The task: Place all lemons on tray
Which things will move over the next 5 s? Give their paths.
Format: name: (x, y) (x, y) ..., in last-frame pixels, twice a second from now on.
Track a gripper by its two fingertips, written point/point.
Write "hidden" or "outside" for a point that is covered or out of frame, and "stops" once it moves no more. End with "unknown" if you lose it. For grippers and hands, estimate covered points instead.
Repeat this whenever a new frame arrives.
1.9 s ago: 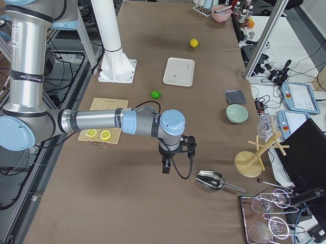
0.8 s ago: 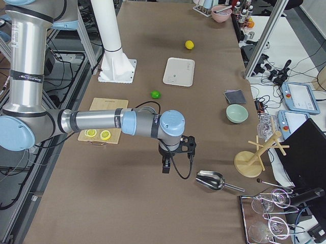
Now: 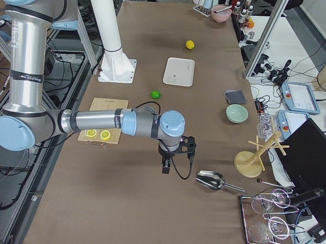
robot's left gripper: outside outside outside outside outside (196, 4)/(192, 8) (197, 11)/(192, 15) (198, 22)/(193, 25) (198, 27)/(193, 30) (197, 28)/(192, 31) (193, 35)/(187, 37)
robot's right gripper: (166, 151)/(165, 170) (166, 151)/(165, 169) (166, 150)/(165, 168) (169, 146)/(169, 164) (175, 140)/(178, 157) (180, 125)/(183, 141) (180, 113)/(185, 128) (180, 101)/(183, 115) (170, 89)/(170, 101) (159, 85)/(158, 96) (157, 88)/(156, 98)

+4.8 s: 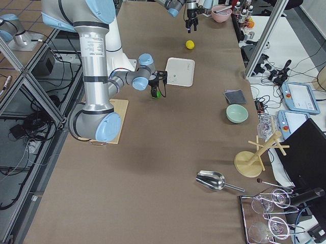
green lime: (155, 95) (155, 94) (158, 90) (160, 85) (163, 80) (164, 78) (165, 76) (165, 75) (166, 73) (169, 71) (172, 72)
robot's left gripper: (194, 33)/(188, 35) (193, 37)/(187, 39) (194, 38)/(188, 40) (192, 42)/(186, 45) (192, 44)/(185, 46) (194, 43)/(188, 46) (196, 42)/(189, 45) (195, 43)/(188, 46) (192, 46)/(185, 49) (191, 47)/(185, 50) (192, 47)/(188, 49)
robot's right gripper: (157, 87)/(156, 97) (157, 92)/(156, 100) (160, 87)/(159, 93) (162, 82)/(162, 88) (164, 79)/(163, 85) (165, 76)/(165, 82) (166, 74)/(165, 80) (165, 73)/(165, 79) (166, 72)/(166, 78) (170, 70)/(169, 76) (171, 70)/(171, 75)

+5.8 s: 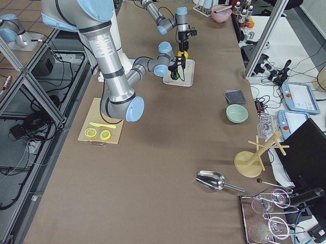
yellow lemon: (183, 55) hidden hidden hidden hidden hidden hidden (176, 63) stops
green lime: (175, 75) (179, 75) (181, 72) (182, 71) (181, 73) hidden hidden (180, 74) stops
robot's left gripper: (186, 57)/(183, 58) (180, 63)/(177, 64) (179, 64)/(176, 66) (184, 58)/(180, 61) (198, 45)/(195, 48) (206, 32)/(204, 36) (207, 28)/(205, 33) (205, 19)/(204, 23) (200, 2)/(198, 6) outside outside
robot's right gripper: (176, 74)/(176, 79) (181, 71)/(180, 77) (186, 66)/(185, 76) (189, 64)/(189, 74) (189, 77)/(191, 88) (190, 92)/(191, 103) (189, 114)/(191, 126) (177, 133)/(181, 148) (171, 142)/(174, 158) (170, 144)/(171, 160) (178, 141)/(179, 158)

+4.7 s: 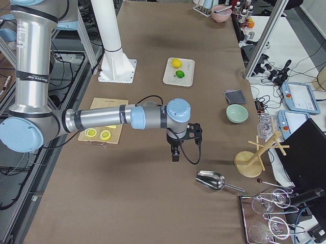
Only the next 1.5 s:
robot's right gripper: (173, 142)/(174, 159) (180, 145)/(180, 162) (180, 149)/(181, 166) (180, 149)/(181, 166)

